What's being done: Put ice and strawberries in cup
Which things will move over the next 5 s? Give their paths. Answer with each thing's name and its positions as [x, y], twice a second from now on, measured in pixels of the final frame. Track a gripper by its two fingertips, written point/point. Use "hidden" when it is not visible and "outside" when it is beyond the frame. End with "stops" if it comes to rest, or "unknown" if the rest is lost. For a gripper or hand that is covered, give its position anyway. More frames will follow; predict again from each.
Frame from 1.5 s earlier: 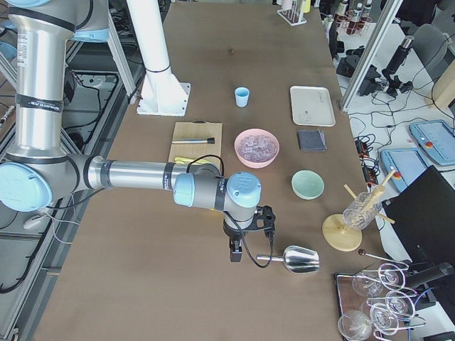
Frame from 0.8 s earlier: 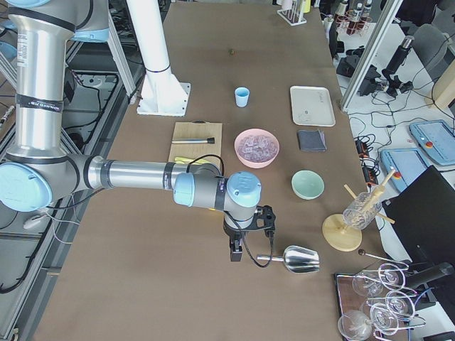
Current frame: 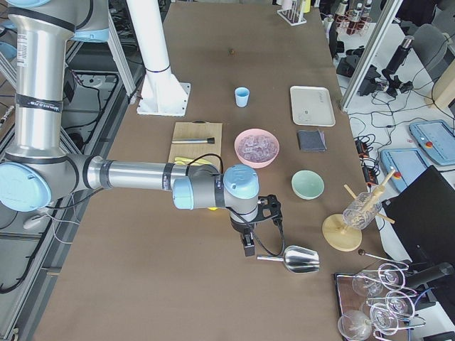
clear ice cube: [248, 151] [248, 151] [248, 151] [248, 151] [248, 151] [248, 151] [248, 151] [251, 143] [254, 133] [258, 122] [251, 102]
robot's right gripper: [240, 228]/[244, 253] [248, 213]/[254, 238] [255, 179]/[258, 200] [257, 149]/[257, 168] [249, 136]/[249, 152] [246, 139]/[246, 153] [245, 146]/[246, 152] [248, 146]/[249, 152] [251, 146]/[252, 149] [258, 126]/[259, 129] [254, 94]/[253, 97]

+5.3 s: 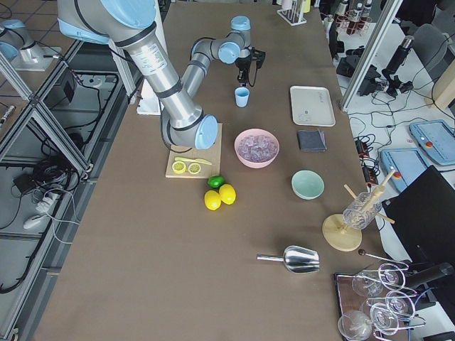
robot's right gripper: [247, 84]/[246, 87] [241, 83]/[239, 86] [242, 85]/[241, 87] [243, 86]/[242, 89] [244, 84]/[242, 90] [253, 87]/[250, 98] [260, 110]/[260, 124] [262, 131]/[264, 145] [261, 142]/[262, 155] [259, 147]/[260, 156] [257, 148]/[259, 155]

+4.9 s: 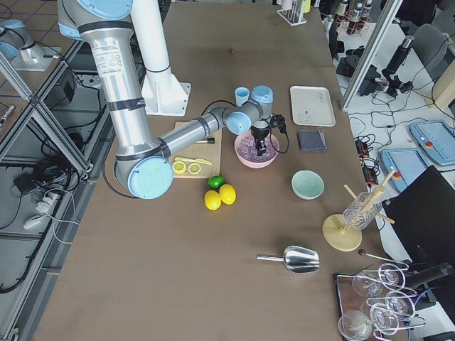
clear ice cube: [262, 155] [262, 156] [263, 157] [263, 151] [263, 137] [262, 124] [259, 112] [250, 100] [242, 89] hidden hidden
robot's right gripper: [257, 148]/[259, 155] [259, 152]/[261, 158] [259, 153]/[262, 159] [258, 153]/[260, 158] [259, 149]/[260, 153] [263, 131]/[264, 135] [256, 102]/[255, 106] [246, 86]/[244, 89] [242, 85]/[240, 88] [245, 81]/[241, 91] [255, 93]/[254, 105]

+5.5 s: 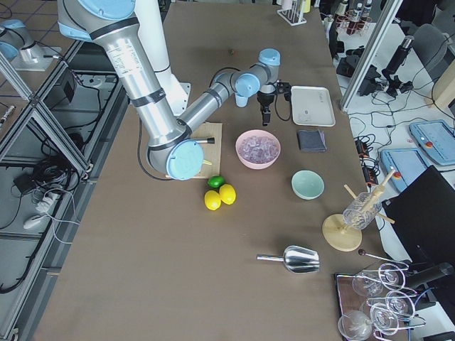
clear ice cube: [263, 148] [263, 148] [263, 148] [263, 148] [263, 148] [263, 148] [264, 146] [266, 140] [261, 123] [252, 102] [245, 85]
robot's right gripper: [262, 116]/[265, 130] [261, 131]/[265, 145] [261, 137]/[265, 150] [259, 138]/[262, 150] [259, 142]/[261, 151] [259, 142]/[261, 150] [259, 143]/[261, 147] [262, 138]/[263, 142] [265, 121]/[265, 125] [256, 94]/[255, 97] [245, 83]/[243, 86]

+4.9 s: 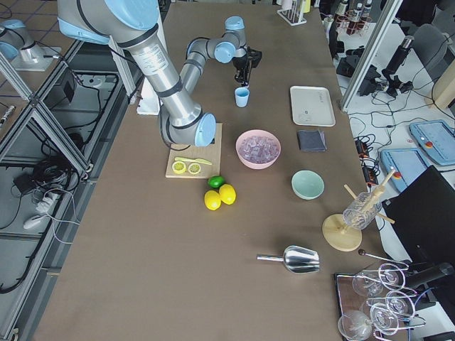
robot's left gripper: [258, 1]/[253, 4] [258, 1]/[253, 4] [258, 1]/[253, 4] [260, 1]/[255, 5] [260, 11]/[256, 15] [253, 32]/[250, 37] [244, 44]/[241, 51] [239, 47]/[235, 54] [234, 46]/[230, 53] stops
robot's right gripper: [246, 83]/[244, 86] [244, 83]/[242, 86] [247, 78]/[243, 88] [260, 95]/[259, 108] [269, 134]/[274, 148] [255, 183]/[262, 202] [235, 209]/[238, 231] stops

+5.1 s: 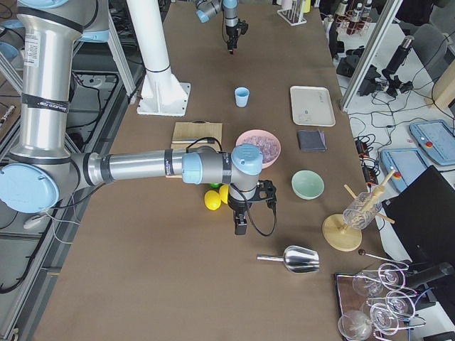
red strawberry: [232, 51] [232, 51] [234, 55] [240, 68] [241, 73] [241, 78] [242, 89] [242, 94] stops
robot's left gripper: [233, 48]/[230, 54] [233, 51]/[231, 53] [234, 53]/[233, 55] [241, 68]/[240, 69] [239, 75]/[239, 76] [241, 77]/[240, 78] [243, 79]/[243, 79] [243, 76]/[242, 77] [244, 75]/[243, 76] [255, 58]/[254, 60] [264, 29]/[260, 33]

